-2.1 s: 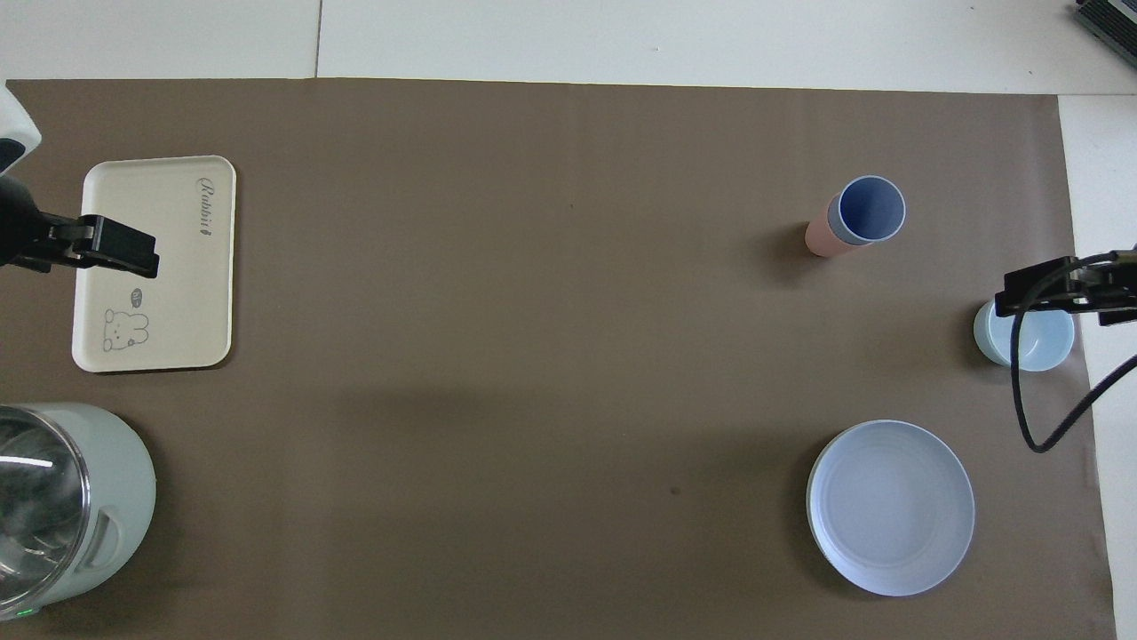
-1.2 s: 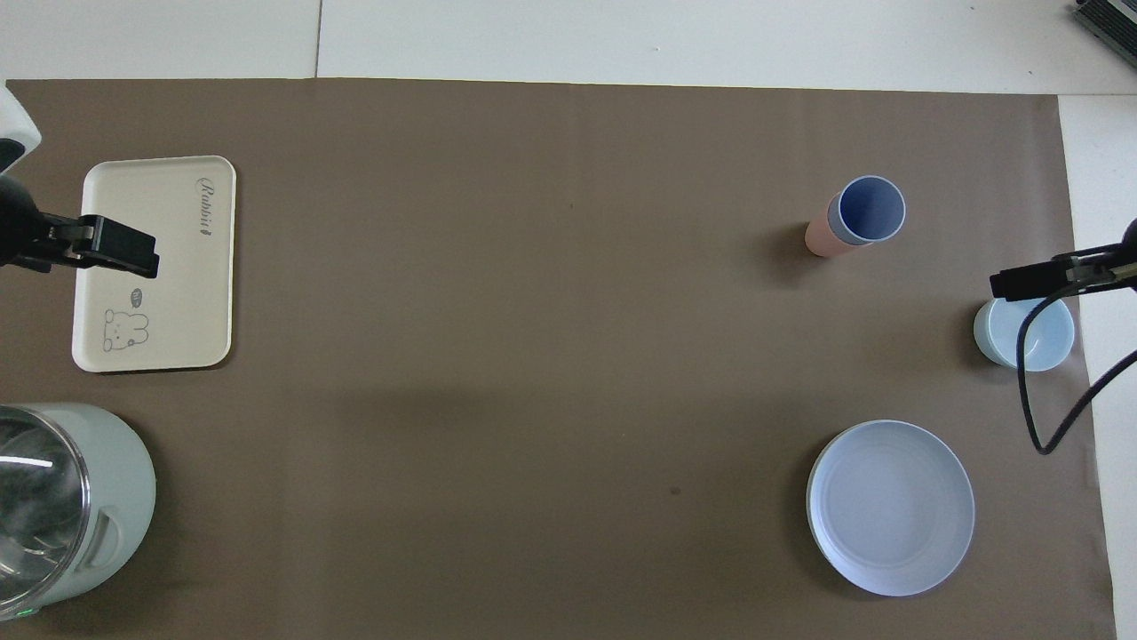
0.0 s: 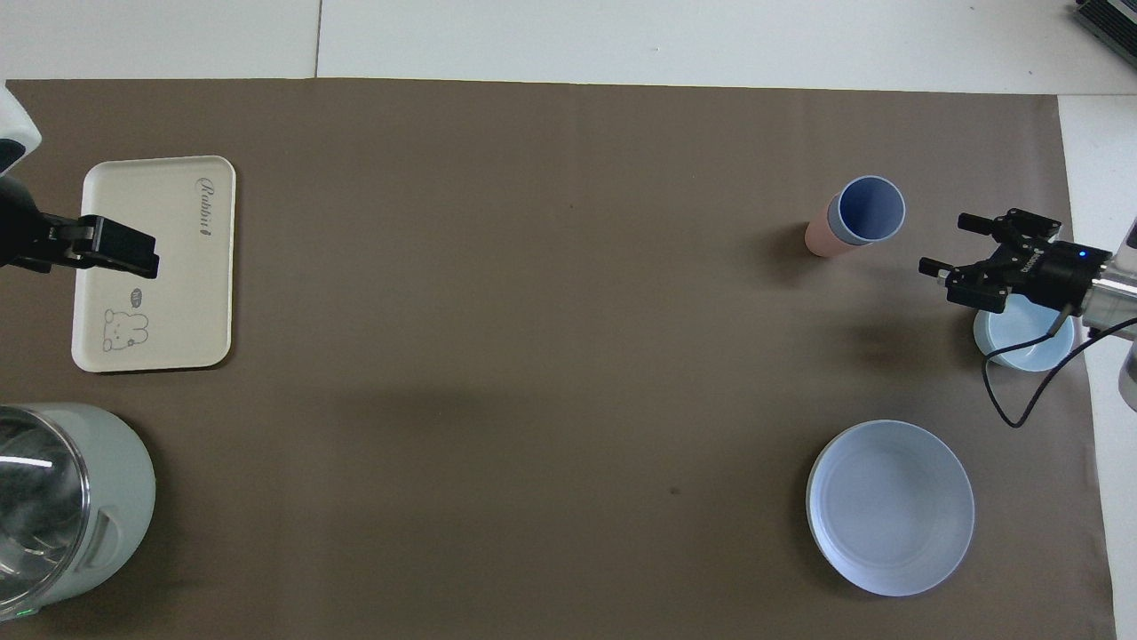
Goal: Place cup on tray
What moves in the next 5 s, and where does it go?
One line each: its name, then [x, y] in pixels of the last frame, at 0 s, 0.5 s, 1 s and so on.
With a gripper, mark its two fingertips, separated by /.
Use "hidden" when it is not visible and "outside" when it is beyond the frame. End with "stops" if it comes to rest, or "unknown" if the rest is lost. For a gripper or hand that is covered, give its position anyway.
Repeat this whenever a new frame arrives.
blue cup: [860, 215] [860, 215] [860, 215] [860, 215] [859, 215] [858, 215] [857, 214] [876, 184] [877, 170] [802, 190] [736, 216]
pink cup: [844, 222] [844, 222] [844, 222] [844, 222] [843, 222] [842, 222] [841, 222] [867, 195] [873, 190] [808, 209] [752, 234]
robot's left gripper: [146, 265]/[45, 261] [150, 270]/[49, 265] [149, 270]/[48, 265] [149, 270]/[49, 266] [149, 270]/[49, 266] [149, 270]/[49, 266] [149, 270]/[49, 265] [145, 270]/[44, 266] [142, 261]/[41, 257] [360, 242]/[282, 265] [567, 190]/[516, 240]
robot's right gripper: [959, 220]/[922, 261] [913, 224]/[879, 266] [890, 217]/[856, 260] [873, 208]/[838, 251] [871, 205]/[835, 248] [852, 203]/[815, 245] [848, 202]/[816, 239] [872, 176]/[835, 214] [892, 168]/[852, 211] [812, 188]/[771, 240] [764, 220]/[727, 279]

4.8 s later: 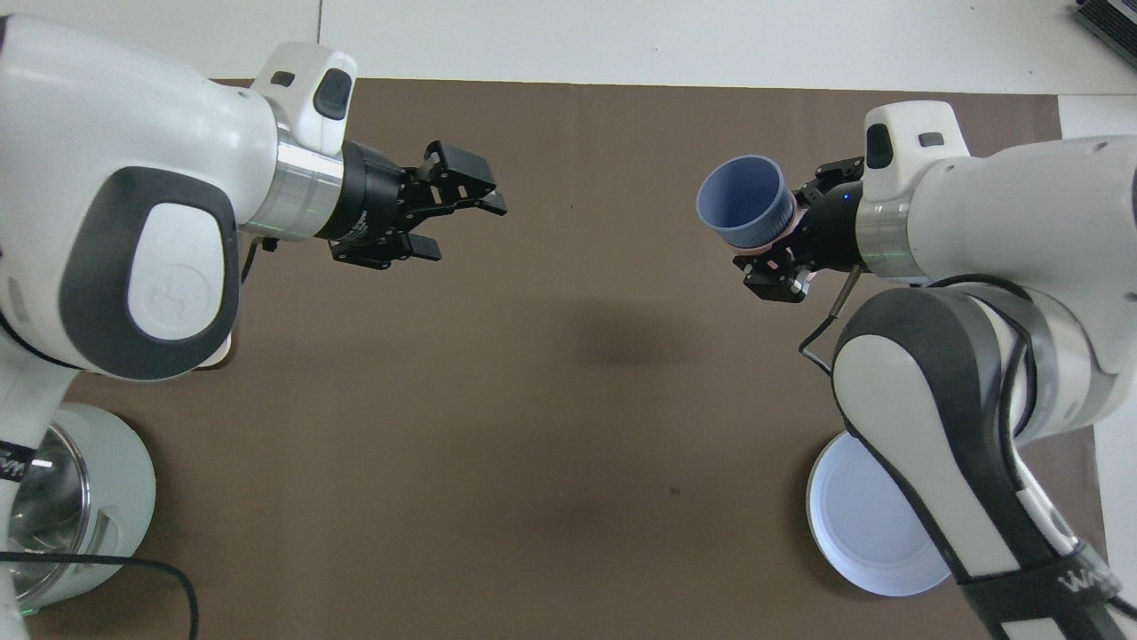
blue cup: [750, 206] [719, 228] [698, 247] [696, 254] [668, 230] [496, 167] [258, 139] [144, 189] [137, 207] [131, 225] [126, 240]
pink cup: [762, 224] [738, 247] [721, 266] [719, 272] [721, 265] [725, 254] [765, 189] [860, 140] [852, 163] [845, 187] [838, 207]
robot's left gripper: [495, 203]/[434, 247] [628, 206]/[581, 255] [686, 266]/[639, 306] [677, 274]/[667, 283] [663, 252]/[657, 257] [451, 174]/[446, 179] [214, 147]/[209, 150] [100, 194]/[95, 196] [64, 233]/[59, 234] [91, 246]/[82, 249] [75, 214]/[14, 226]
robot's right gripper: [781, 203]/[744, 260] [745, 229]/[711, 291] [739, 238]/[707, 300] [736, 242]/[704, 305] [740, 232]/[708, 295] [740, 230]/[707, 292] [785, 164]/[742, 220] [872, 119]/[829, 159] [867, 144]/[824, 171] [863, 173]/[822, 200] [851, 191]/[811, 219]

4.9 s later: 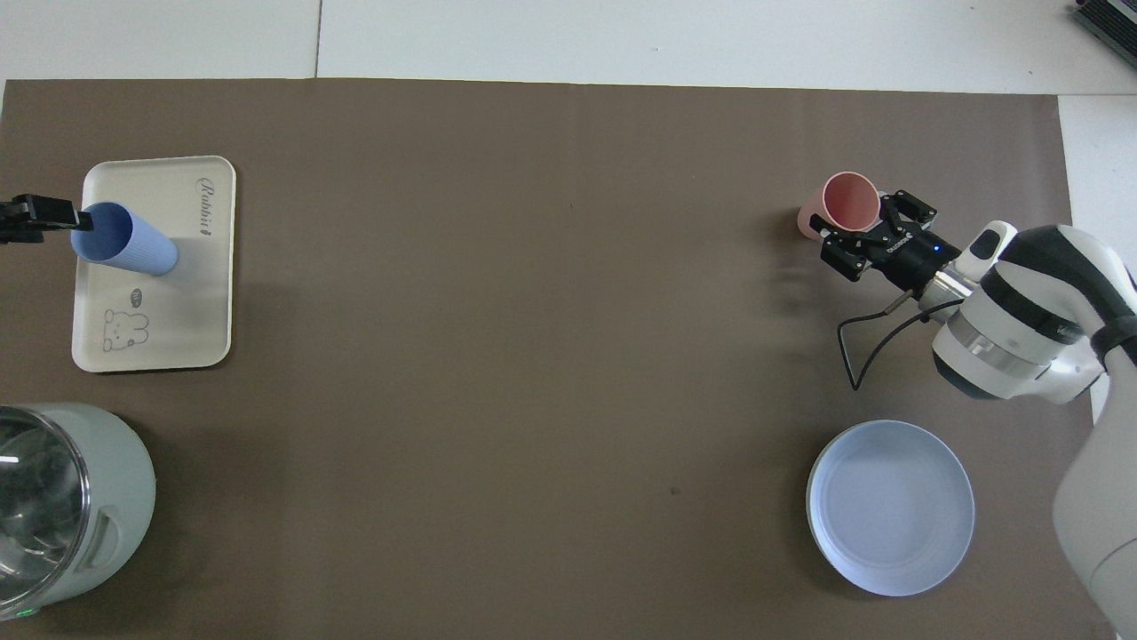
robot's left gripper: [77, 219]/[29, 231] [173, 207]/[90, 216] [94, 244]/outside [112, 257]/[7, 265] [119, 263]/[15, 271] [116, 276]/[11, 285] stops
robot's right gripper: [852, 190]/[812, 217] [855, 192]/[808, 227] [867, 172]/[809, 205] [875, 164]/[812, 203] [912, 129]/[853, 183] [934, 127]/[877, 185] [1015, 153]/[938, 198] [1068, 272]/[977, 271] [1111, 320]/[1016, 303] outside/[1045, 305] [1116, 314]/[1016, 306]

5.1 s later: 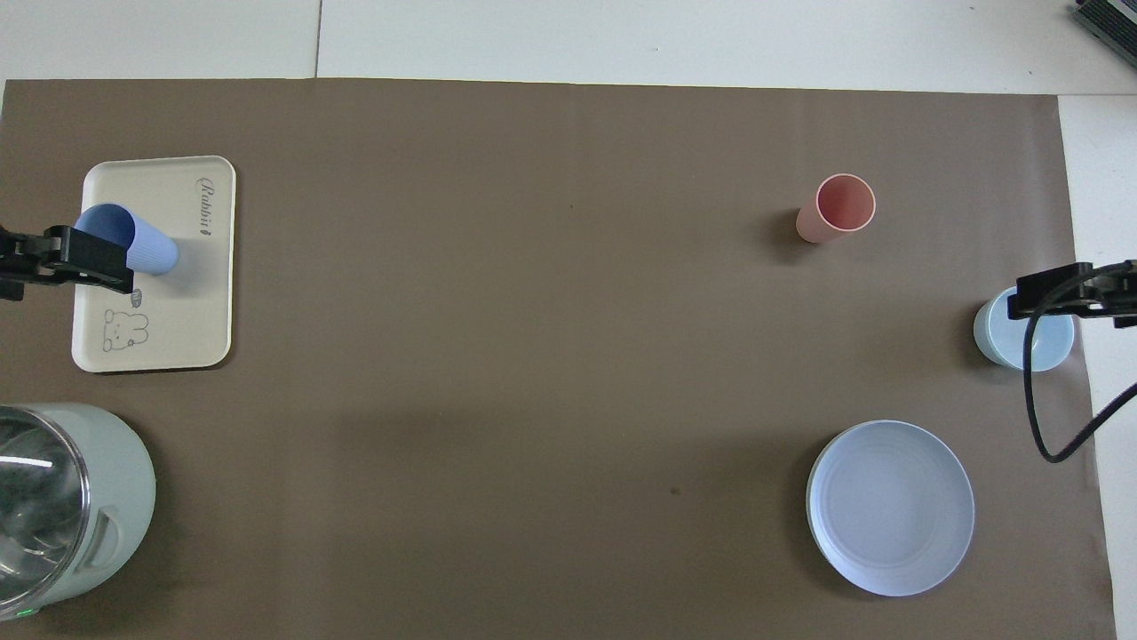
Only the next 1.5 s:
robot's right gripper: [1118, 314]/[1018, 306] [1114, 327]/[1014, 316] [1094, 330]/[994, 320] [1084, 332]/[984, 322]

